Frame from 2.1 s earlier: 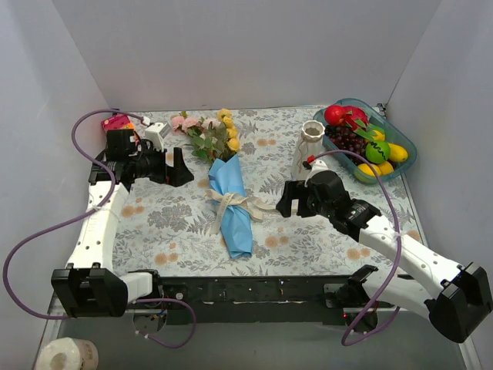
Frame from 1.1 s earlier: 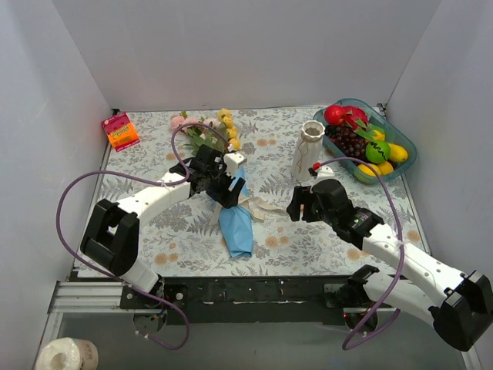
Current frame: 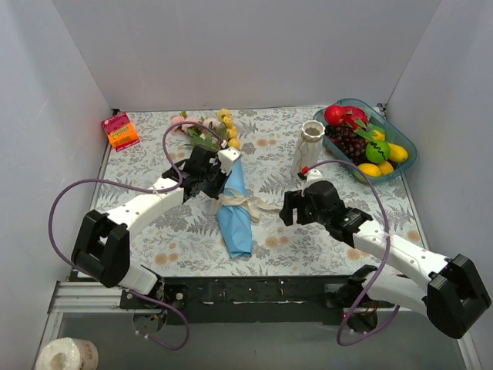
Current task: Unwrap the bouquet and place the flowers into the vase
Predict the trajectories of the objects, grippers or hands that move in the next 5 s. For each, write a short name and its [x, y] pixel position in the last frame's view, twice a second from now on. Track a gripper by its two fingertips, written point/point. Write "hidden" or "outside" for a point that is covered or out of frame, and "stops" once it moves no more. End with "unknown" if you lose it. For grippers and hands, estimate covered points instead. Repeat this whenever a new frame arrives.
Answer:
cream ribbon: [240, 204] [235, 199] [234, 199] [234, 197] [228, 203] [222, 216] [230, 216] stops
robot's left gripper: [223, 189]/[224, 190] [220, 174]/[221, 174] [215, 180]/[216, 180] [207, 178]/[208, 178] [140, 169]/[141, 170] [95, 180]/[115, 183] [113, 141]/[143, 150] [155, 164]/[178, 170] [133, 176]/[155, 176] [135, 179]/[158, 180] [135, 181]/[158, 182]
robot's right gripper: [280, 214]/[300, 209] [272, 213]/[293, 202] [265, 214]/[284, 203] [279, 206]/[279, 206] [311, 190]/[311, 190] [341, 195]/[358, 196] [312, 173]/[342, 170] [235, 212]/[257, 194] [221, 241]/[236, 220] [220, 235]/[234, 216] [229, 214]/[229, 214]

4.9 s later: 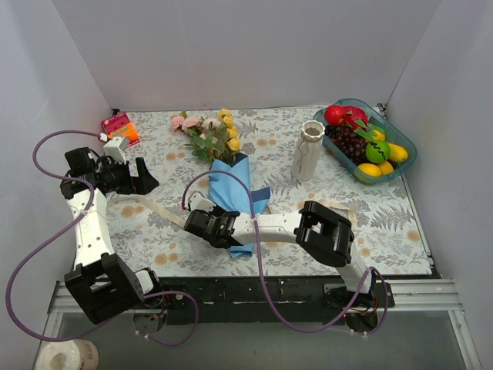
blue wrapping paper: [236, 203] [235, 204] [235, 204] [235, 204] [240, 204] [220, 199] [210, 215] [213, 228] [218, 225] [224, 219] [231, 214]
pale pink rose stem with white bud: [208, 156] [208, 156] [208, 156] [208, 156] [210, 156] [210, 150] [223, 152] [233, 156] stops
pink rose stem with two blooms: [200, 153] [200, 153] [200, 153] [200, 153] [201, 153] [200, 147] [211, 147] [220, 150] stops
yellow flower stem: [229, 148] [229, 148] [229, 148] [229, 148] [231, 147] [229, 148] [240, 151] [250, 154] stops
small peach flower stem: [217, 158] [217, 158] [217, 158] [217, 158] [219, 157] [217, 153] [228, 154] [237, 157] stops
robot's left gripper: [135, 181]/[158, 182] [136, 182]/[159, 184] [136, 184]/[158, 185] [135, 187]/[157, 188] [133, 189]/[155, 189] [133, 190]/[155, 190] [134, 190]/[155, 190] [130, 188]/[152, 187] [119, 183]/[140, 181] stops
robot's right gripper: [228, 215]/[229, 214] [207, 197]/[216, 187] [204, 179]/[224, 163] [210, 190]/[226, 175] [223, 190]/[223, 190] [211, 174]/[211, 174] [223, 167]/[234, 159] [228, 200]/[248, 181] [202, 260]/[212, 232] [204, 259]/[209, 235] [221, 218]/[240, 198]

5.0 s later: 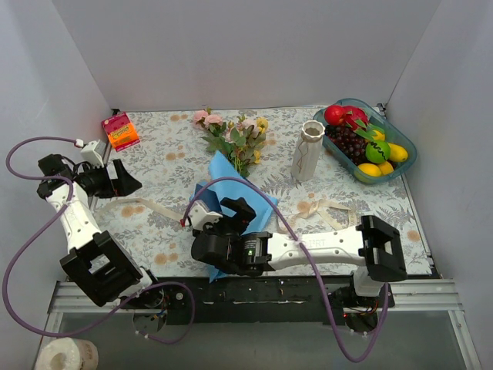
blue wrapping paper: [231, 214] [241, 222] [250, 231] [256, 236] stops
robot's left gripper: [120, 185]/[141, 184] [121, 185]/[141, 184] [119, 183]/[141, 183] [119, 183]/[140, 183] [119, 182]/[140, 182] [119, 182]/[140, 182] [116, 177]/[139, 178] [118, 171]/[139, 173] stops
robot's right gripper: [222, 217]/[241, 198] [265, 229]/[291, 214] [268, 188]/[302, 175] [263, 171]/[294, 159] [286, 214]/[313, 210] [276, 221]/[294, 218] [277, 219]/[280, 218] [261, 189]/[261, 189] [261, 178]/[285, 171] [276, 229]/[298, 223] [275, 223]/[275, 223]

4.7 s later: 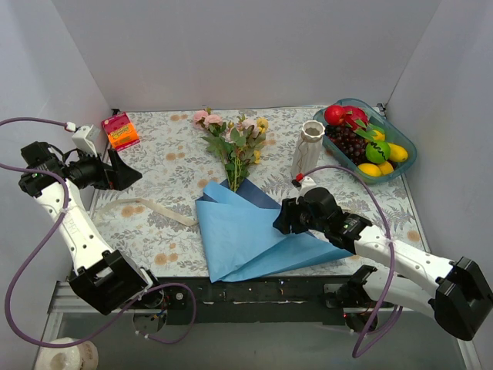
blue wrapping paper: [256, 236] [253, 233] [254, 234] [255, 236] [255, 236] [254, 236] [253, 235] [253, 235] [251, 235] [246, 235] [238, 237]
robot's left gripper: [120, 171]/[141, 173] [119, 168]/[141, 172] [117, 159]/[142, 168] [115, 158]/[140, 166] [116, 159]/[140, 166] [114, 158]/[138, 165] [112, 155]/[136, 162] [109, 149]/[134, 156] [109, 147]/[134, 155] [109, 141]/[135, 150] [110, 142]/[135, 151]
robot's right gripper: [273, 224]/[285, 220] [261, 193]/[261, 193] [187, 217]/[190, 214] [212, 207]/[229, 193] [284, 243]/[286, 242] [280, 247]/[280, 247] [265, 239]/[265, 239] [261, 240]/[261, 240] [239, 230]/[239, 230] [200, 216]/[200, 216] [179, 237]/[187, 232]

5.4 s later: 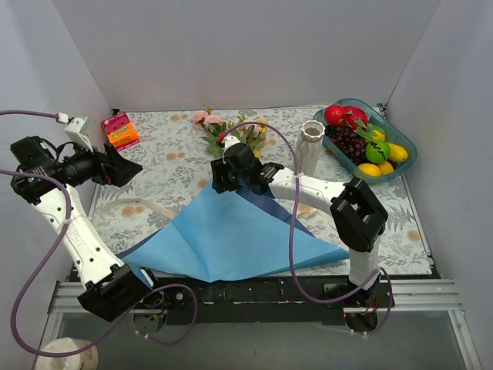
pale pink rose stem with white bud: [233, 156] [233, 156] [231, 155] [223, 153] [223, 163] [223, 163] [223, 163] [222, 163] [217, 146] [243, 82] [310, 23]
pink rose stem with two blooms: [220, 150] [220, 150] [216, 151] [200, 156] [200, 156] [200, 156] [200, 156] [197, 158] [193, 160] stops
robot's left gripper: [119, 159]/[141, 165] [129, 176]/[148, 180] [147, 189]/[165, 194] [147, 189]/[166, 194] [146, 188]/[165, 194] [145, 187]/[165, 193] [144, 187]/[164, 193] [143, 189]/[164, 195] [144, 190]/[164, 196] [143, 189]/[164, 194] [143, 185]/[163, 190]
robot's right gripper: [212, 187]/[226, 182] [233, 187]/[243, 183] [232, 183]/[237, 181] [236, 174]/[237, 173] [231, 156]/[237, 152] [245, 188]/[251, 184] [239, 192]/[247, 186] [238, 190]/[240, 190] [235, 176]/[235, 176] [245, 112]/[245, 112] [314, 54]/[314, 54]

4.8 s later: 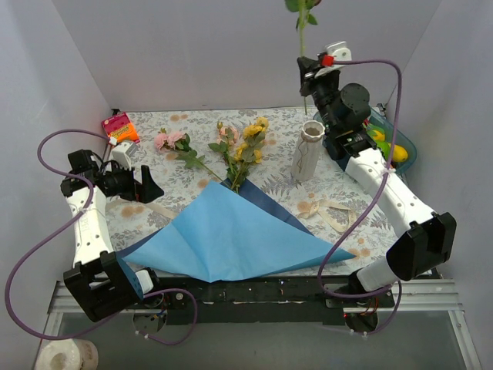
blue wrapping paper: [233, 238] [233, 238] [233, 238] [233, 238] [233, 238] [233, 238] [233, 238] [233, 238] [232, 237] [217, 231] [206, 229]
pale pink rose stem with white bud: [303, 19] [322, 31] [321, 45] [317, 69] [310, 103] stops
pink rose stem with two blooms: [193, 160] [193, 160] [193, 160] [193, 160] [193, 160] [193, 160] [193, 160] [193, 160] [190, 150] [181, 103] [194, 62]
robot's right gripper: [299, 58]/[299, 58] [317, 75]/[317, 75] [316, 89]/[316, 89] [310, 104]/[315, 102] [307, 118]/[320, 114] [228, 159]/[237, 149] [209, 176]/[216, 167] [208, 177]/[214, 169] [211, 175]/[212, 174] [198, 126]/[198, 126] [219, 100]/[219, 100]

